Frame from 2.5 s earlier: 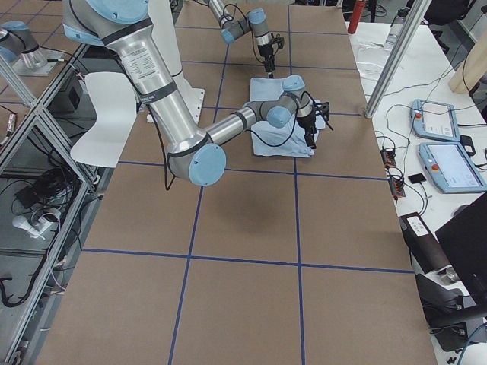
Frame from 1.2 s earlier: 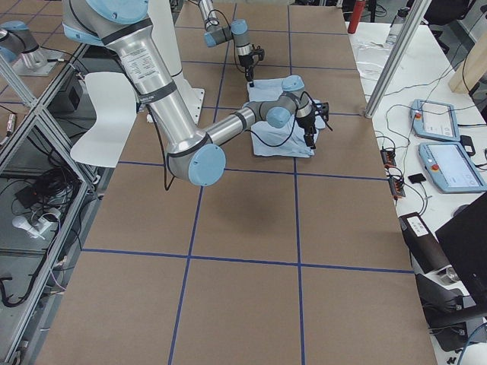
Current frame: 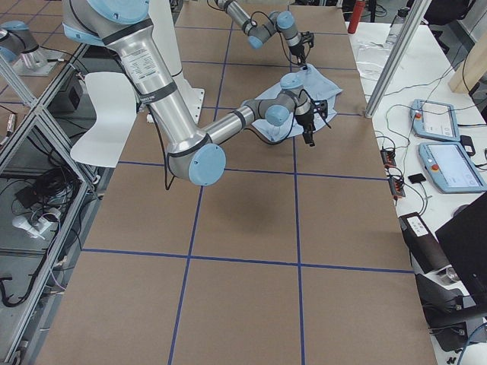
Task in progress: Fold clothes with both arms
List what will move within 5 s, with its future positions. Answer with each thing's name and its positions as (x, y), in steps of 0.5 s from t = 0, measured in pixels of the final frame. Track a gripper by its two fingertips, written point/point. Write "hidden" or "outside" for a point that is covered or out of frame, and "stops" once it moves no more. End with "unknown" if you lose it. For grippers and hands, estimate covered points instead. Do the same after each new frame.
light blue shirt: (298, 104) (303, 103) (309, 102) (308, 102) (308, 102) (308, 102) (308, 102) (309, 102) (308, 102) (304, 104) (300, 105)
robot's left gripper: (310, 71)/(310, 71) (332, 75)/(332, 75) (325, 64)/(323, 69) (319, 58)/(317, 66) stops
robot's right gripper: (313, 130)/(312, 145) (310, 122)/(309, 137) (303, 116)/(301, 130) (290, 110)/(284, 123) (281, 114)/(275, 125) (277, 118)/(271, 128) (275, 119)/(270, 128) (274, 121)/(270, 129) (273, 123)/(271, 127) (272, 120)/(272, 121) (262, 120)/(262, 120)

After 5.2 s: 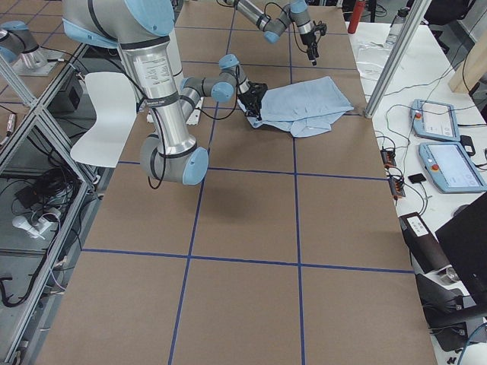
light blue shirt: (299, 106) (293, 107) (287, 109) (282, 111) stops
robot's right gripper: (254, 117)/(254, 117) (238, 114)/(238, 114) (239, 109)/(235, 116) (259, 102)/(255, 113) (262, 109)/(261, 117) (251, 113)/(253, 120) (247, 117)/(250, 123) stops

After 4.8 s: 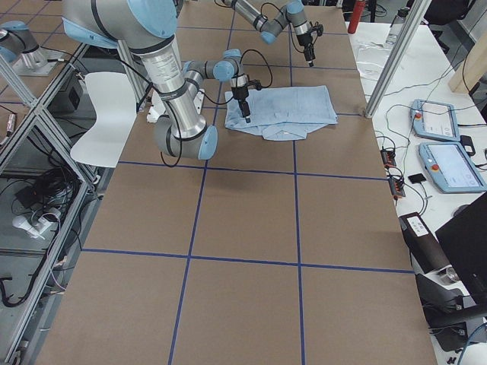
robot's right gripper: (245, 118)/(249, 123) (242, 118)/(246, 123) (241, 122)/(245, 127) (246, 125)/(250, 130) (252, 126)/(255, 131) (248, 135)/(251, 141) (247, 134)/(250, 141) (257, 115)/(260, 124) (265, 116)/(269, 123) (270, 121)/(275, 124) (273, 123)/(273, 123)

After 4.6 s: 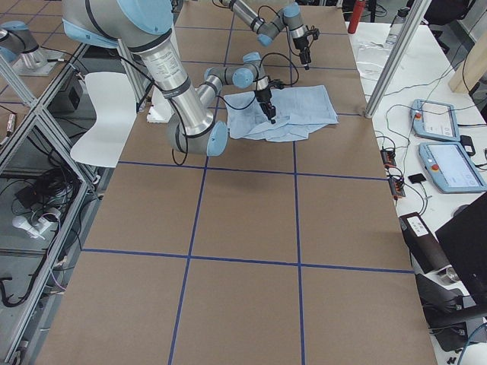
robot's left gripper: (309, 64)/(307, 71) (309, 64)/(307, 71) (309, 64)/(307, 71) (309, 64)/(306, 71) (303, 60)/(301, 66) (269, 65)/(268, 69) (239, 79)/(239, 84) (230, 88)/(230, 93) (230, 93)/(230, 98) (229, 94)/(229, 99) (227, 96)/(227, 100)
robot's right gripper: (271, 122)/(274, 124) (273, 122)/(273, 122) (278, 129)/(278, 129) (276, 135)/(277, 137) (278, 119)/(280, 129) (273, 112)/(274, 126) stops

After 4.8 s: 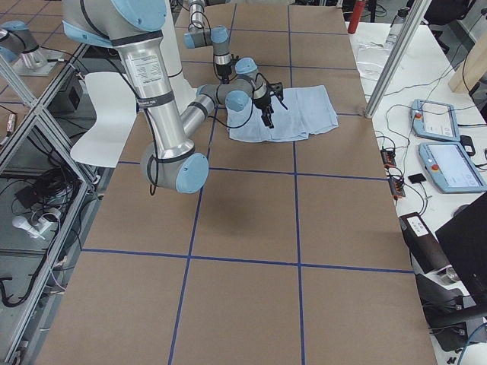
robot's right gripper: (272, 114)/(272, 128) (272, 114)/(272, 128) (272, 114)/(272, 128) (272, 114)/(272, 128) (272, 114)/(272, 128) (272, 114)/(271, 128) (260, 115)/(255, 129) (240, 116)/(231, 128) (232, 119)/(222, 129) (232, 121)/(225, 128) (234, 123)/(227, 130)

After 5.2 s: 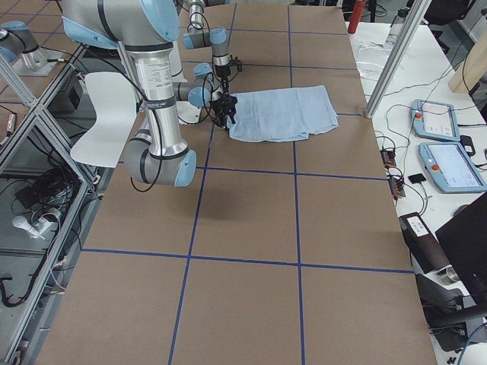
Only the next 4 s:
light blue shirt: (281, 114) (281, 114) (269, 111) (256, 108) (252, 107) (258, 109) (262, 110) (265, 110) (267, 110)
robot's left gripper: (227, 99)/(227, 99) (227, 99)/(227, 99) (226, 93)/(226, 93) (218, 68)/(218, 68) (219, 58)/(219, 58) (244, 64)/(244, 64) (265, 72)/(265, 72) (280, 79)/(280, 79) (288, 84)/(288, 84)
robot's right gripper: (234, 124)/(228, 130) (232, 126)/(232, 126) (232, 117)/(232, 117) (217, 94)/(217, 94) (217, 88)/(217, 89) (242, 93)/(242, 93) (262, 99)/(262, 99) (277, 103)/(277, 103) (290, 108)/(290, 108)

